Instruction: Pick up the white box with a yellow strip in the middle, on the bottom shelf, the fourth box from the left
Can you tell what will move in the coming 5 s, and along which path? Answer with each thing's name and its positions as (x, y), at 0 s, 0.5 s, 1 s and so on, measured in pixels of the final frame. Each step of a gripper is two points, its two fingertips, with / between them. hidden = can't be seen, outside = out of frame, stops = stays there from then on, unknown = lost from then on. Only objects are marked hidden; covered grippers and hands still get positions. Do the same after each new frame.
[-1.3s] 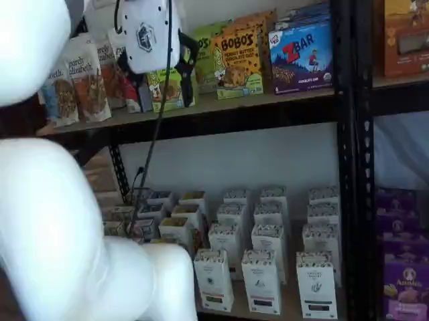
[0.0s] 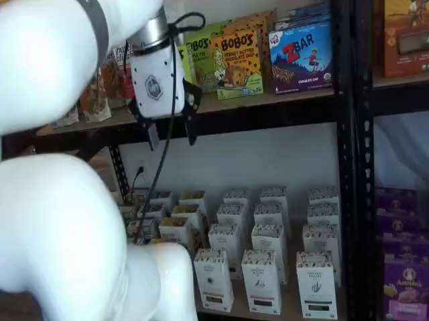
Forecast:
gripper: (156, 141)/(192, 137) (160, 168)/(194, 165) (163, 185)/(195, 183) (164, 199)/(194, 198) (167, 210)/(196, 209) (169, 219)/(197, 218) (172, 226)/(199, 225) (173, 230)/(198, 229) (178, 234)/(203, 232) (187, 239)/(211, 237) (190, 241)/(213, 239)

